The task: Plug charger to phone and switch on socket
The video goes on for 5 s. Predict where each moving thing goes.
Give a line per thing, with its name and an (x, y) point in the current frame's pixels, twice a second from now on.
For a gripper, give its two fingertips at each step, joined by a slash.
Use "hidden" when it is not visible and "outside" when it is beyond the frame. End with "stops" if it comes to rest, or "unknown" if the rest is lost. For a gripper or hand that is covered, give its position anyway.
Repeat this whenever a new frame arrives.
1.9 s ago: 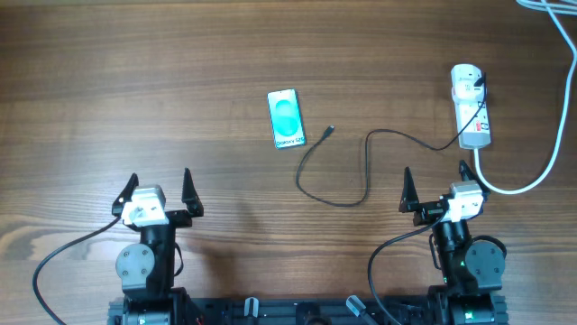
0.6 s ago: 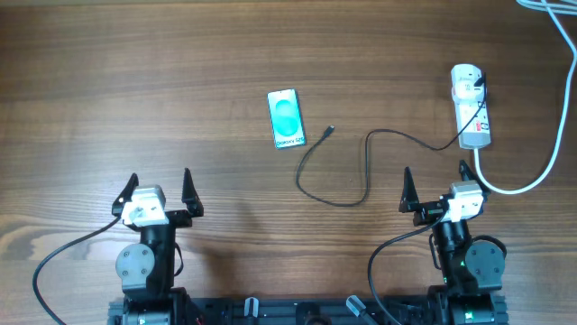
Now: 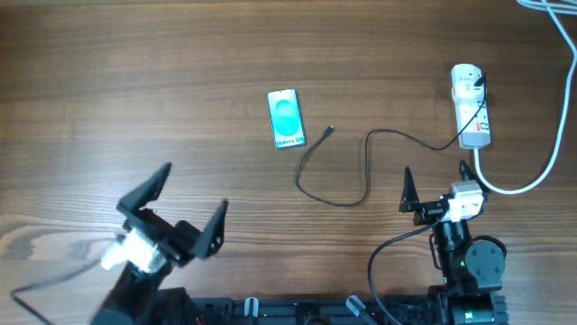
blue-screen Galaxy phone: (287, 118) (287, 118) (287, 118) (287, 118) (287, 118) (287, 118) (287, 118) (291, 119) (299, 120) (291, 102) (268, 69)
robot's left gripper: (169, 160)/(223, 196) (215, 107)/(254, 103) (248, 104)/(295, 92) (261, 114)/(302, 104) (270, 115)/(309, 105) (269, 123)/(307, 115) (272, 125)/(304, 118) (274, 124)/(302, 118) (263, 119)/(294, 112) (295, 113)/(315, 89) (266, 85)/(271, 48)

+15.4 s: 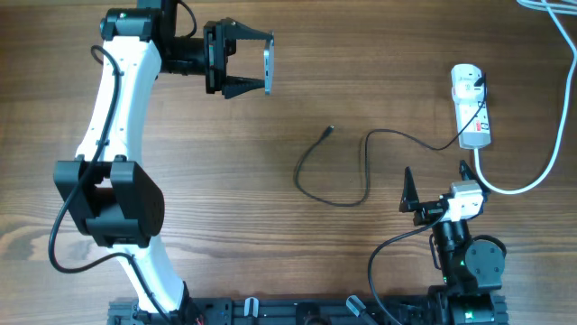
blue-screen Galaxy phone: (269, 63) (269, 62) (268, 64) (264, 75) hidden hidden hidden hidden hidden hidden hidden
robot's left gripper: (270, 79)/(270, 38) (270, 78)/(270, 37) (270, 78)/(270, 37) (264, 88)/(270, 51) (272, 98)/(283, 63) (276, 95)/(285, 58) (277, 94)/(286, 56) (277, 93)/(286, 55) (278, 95)/(289, 43) (280, 84)/(285, 55) (282, 78)/(285, 60)
robot's right gripper: (408, 169)/(459, 162) (392, 174)/(434, 161) (420, 154)/(465, 140) (285, 138)/(338, 124) (258, 96)/(309, 97) (274, 85)/(295, 88) (275, 83)/(286, 84) (281, 82)/(282, 82) (286, 78)/(287, 79) (288, 73)/(288, 75) (286, 70)/(286, 72)

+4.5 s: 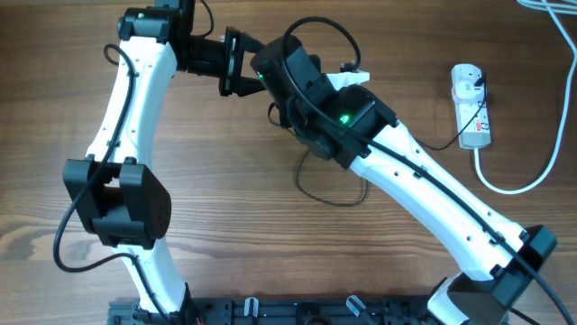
blue-screen Galaxy phone: hidden hidden hidden (278, 65) (245, 80) (241, 94) (248, 100) (251, 105) stops
robot's left gripper: (280, 84)/(285, 55) (282, 78)/(285, 60) (283, 73)/(285, 63) (284, 64)/(284, 64) (240, 81)/(240, 81) (235, 86)/(235, 86) (250, 96)/(250, 96) (252, 109)/(252, 109) (252, 106)/(252, 106) stops
robot's right gripper: (288, 73)/(288, 75) (286, 70)/(286, 72) (286, 70)/(287, 72) (289, 39)/(298, 91) (371, 95)/(408, 129) (337, 143)/(376, 163) (328, 152)/(367, 169) (316, 141)/(353, 155) (323, 134)/(340, 144) (323, 136)/(336, 144) (318, 144)/(334, 153)

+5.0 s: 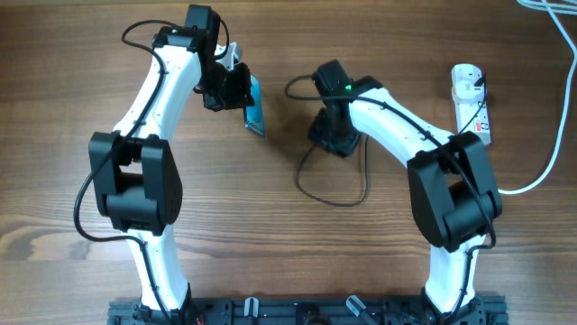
blue-screen Galaxy phone: (253, 104) (253, 103) (253, 103) (253, 103) (254, 101) (254, 101) (254, 101) (261, 93) (278, 73) (294, 62) (303, 63)
black charger cable: (379, 153) (379, 153) (380, 156) (388, 167) (389, 170) (389, 170) (389, 170) (387, 167) (382, 162) (377, 156) (374, 152)
robot's left gripper: (252, 104)/(253, 104) (252, 103)/(253, 103) (252, 103)/(253, 103) (252, 103)/(253, 103) (253, 101)/(253, 101) (253, 101)/(253, 101) (253, 101)/(253, 101) (253, 101)/(253, 101) (257, 98)/(257, 98) (293, 64)/(293, 64) (300, 64)/(300, 64)
robot's right gripper: (318, 144)/(334, 153) (313, 136)/(330, 147) (319, 138)/(333, 147) (337, 172)/(352, 177) (322, 154)/(352, 161) (327, 170)/(340, 175) (324, 172)/(337, 176) (327, 172)/(333, 174) (330, 170)/(330, 170) (290, 144)/(290, 144) (296, 128)/(296, 128)

